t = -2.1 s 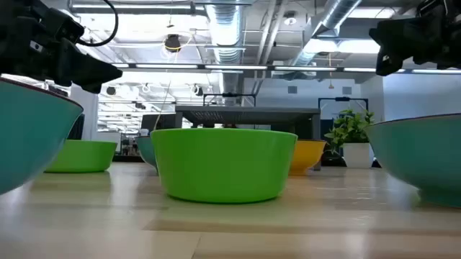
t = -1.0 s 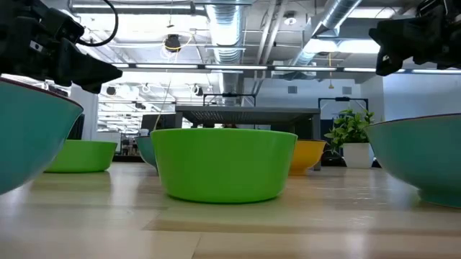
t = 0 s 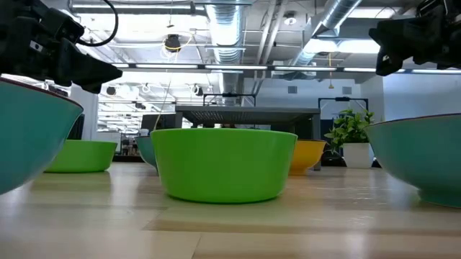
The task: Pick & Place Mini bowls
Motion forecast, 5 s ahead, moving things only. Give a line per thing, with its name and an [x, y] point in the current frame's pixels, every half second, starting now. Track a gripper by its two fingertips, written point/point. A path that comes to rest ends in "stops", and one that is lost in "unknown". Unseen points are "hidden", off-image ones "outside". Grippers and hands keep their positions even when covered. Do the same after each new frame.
robot's left gripper: [121, 75]/[115, 72] [121, 75]/[116, 72] [121, 75]/[116, 72] [121, 75]/[116, 72] [121, 75]/[116, 72] [121, 75]/[116, 72] [125, 39]/[121, 35] [146, 18]/[143, 9] [167, 66]/[165, 60] [167, 61]/[166, 55] [167, 60]/[166, 54]
robot's right gripper: [376, 28]/[369, 33] [376, 28]/[369, 33] [376, 28]/[369, 33] [376, 28]/[369, 33] [376, 28]/[369, 33] [377, 24]/[370, 30] [367, 21]/[363, 26] [336, 25]/[330, 36] [311, 82]/[304, 92] [295, 140]/[287, 143] [294, 158]/[291, 157]

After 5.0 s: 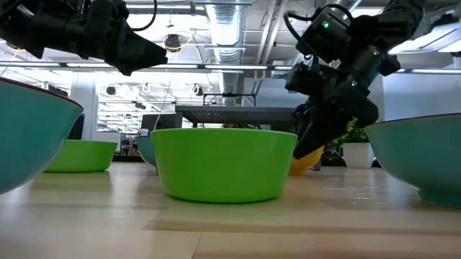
small yellow bowl: [294, 157] [290, 105] [292, 77] [294, 91] [292, 97] stops
robot's left gripper: [167, 60]/[166, 54] [167, 60]/[166, 54] [167, 59]/[166, 53] [167, 59]/[166, 53] [167, 60]/[166, 53] [167, 60]/[166, 53] [167, 58]/[165, 50] [163, 55]/[162, 47] [136, 104]/[130, 100] [154, 124]/[146, 127] [156, 147]/[150, 153]
robot's right gripper: [294, 158]/[291, 157] [294, 103]/[294, 104] [286, 62]/[286, 61] [289, 93]/[289, 93] [288, 99]/[288, 99] [289, 97]/[288, 96] [290, 70]/[287, 68] [314, 54]/[304, 60] [292, 105]/[281, 107] [285, 123]/[275, 124] [285, 114]/[276, 115]

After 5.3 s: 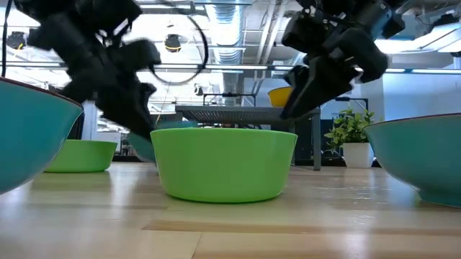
small teal bowl: [164, 142] [212, 54] [228, 73] [231, 86] [234, 93] [240, 95] stops
robot's left gripper: [161, 133]/[161, 133] [219, 37]/[219, 37] [234, 70]/[234, 70] [236, 86]/[236, 86] [239, 91]/[239, 91] [239, 91]/[241, 91] [239, 75]/[242, 76] [198, 42]/[197, 36] [86, 110]/[83, 103] [60, 144]/[56, 144] [58, 151]/[55, 151]
robot's right gripper: [292, 116]/[283, 118] [347, 76]/[333, 84] [357, 63]/[343, 73] [357, 65]/[343, 74] [357, 64]/[343, 74] [357, 64]/[343, 74] [357, 64]/[343, 74] [353, 67]/[340, 77] [332, 57]/[321, 68] [330, 54]/[318, 65] [329, 53]/[317, 64]

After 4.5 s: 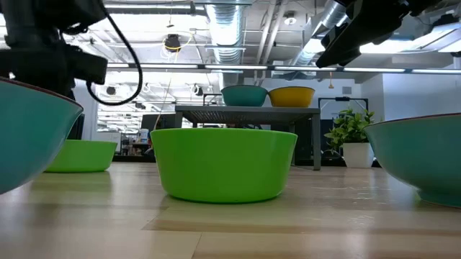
small green bowl: [78, 156] [79, 156] [80, 151] [118, 125] [156, 99] [184, 89] [191, 97] [194, 97] stops
robot's left gripper: [61, 143]/[57, 142] [58, 151]/[55, 151] [70, 143]/[70, 143] [130, 82]/[130, 82] [166, 70]/[166, 70] [189, 86]/[189, 86] [193, 95]/[193, 95] [200, 91]/[200, 92] [197, 65]/[197, 67] [150, 85]/[150, 85] [163, 97]/[163, 97]
robot's right gripper: [330, 54]/[318, 65] [329, 53]/[318, 64] [329, 53]/[317, 64] [328, 51]/[316, 62] [328, 51]/[316, 62] [313, 57]/[305, 66] [305, 66]/[300, 74] [305, 66]/[300, 74] [307, 68]/[302, 75] [308, 69]/[303, 76] [295, 85]/[291, 91]

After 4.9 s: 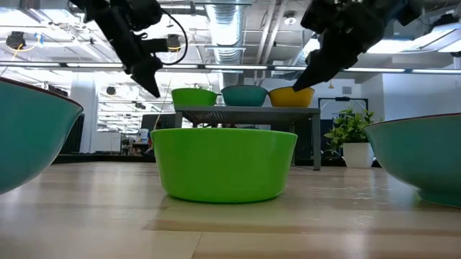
small green bowl: hidden hidden hidden hidden hidden hidden hidden hidden hidden [370, 137] [280, 102]
robot's left gripper: [159, 96]/[159, 96] [178, 105]/[178, 105] [178, 78]/[178, 78] [184, 51]/[184, 49] [188, 72]/[186, 70] [189, 70]/[186, 68] [189, 69]/[187, 67] [190, 68]/[188, 66] [190, 68]/[188, 66] [188, 57]/[182, 53] [210, 67]/[202, 66]
robot's right gripper: [298, 84]/[293, 90] [292, 77]/[288, 83] [299, 81]/[294, 87] [338, 104]/[334, 111] [411, 115]/[414, 122] [450, 151]/[453, 150] outside [450, 149]/[449, 146] [455, 171]/[451, 169] [401, 135]/[401, 134] [305, 100]/[305, 99]

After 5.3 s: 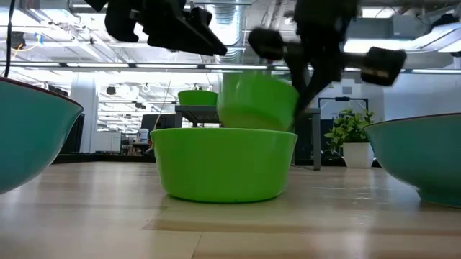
small green bowl: [257, 103] [241, 97] [236, 93] [227, 80] [213, 54] [202, 38] [200, 60] [197, 83] [197, 89] [198, 91] [198, 94]
robot's left gripper: [224, 53]/[212, 53] [220, 87]/[207, 90] [212, 88]/[205, 90] [215, 89]/[214, 89] [213, 76]/[213, 76] [198, 33]/[198, 33] [196, 73]/[196, 73] [202, 84]/[202, 85] [202, 80]/[204, 82] [205, 79]/[205, 79] [210, 71]/[210, 71]
robot's right gripper: [295, 118]/[295, 118] [278, 108]/[278, 108] [275, 102]/[268, 100] [265, 90]/[251, 83] [323, 26]/[310, 31] [347, 61]/[332, 66] [339, 69]/[326, 73] stops

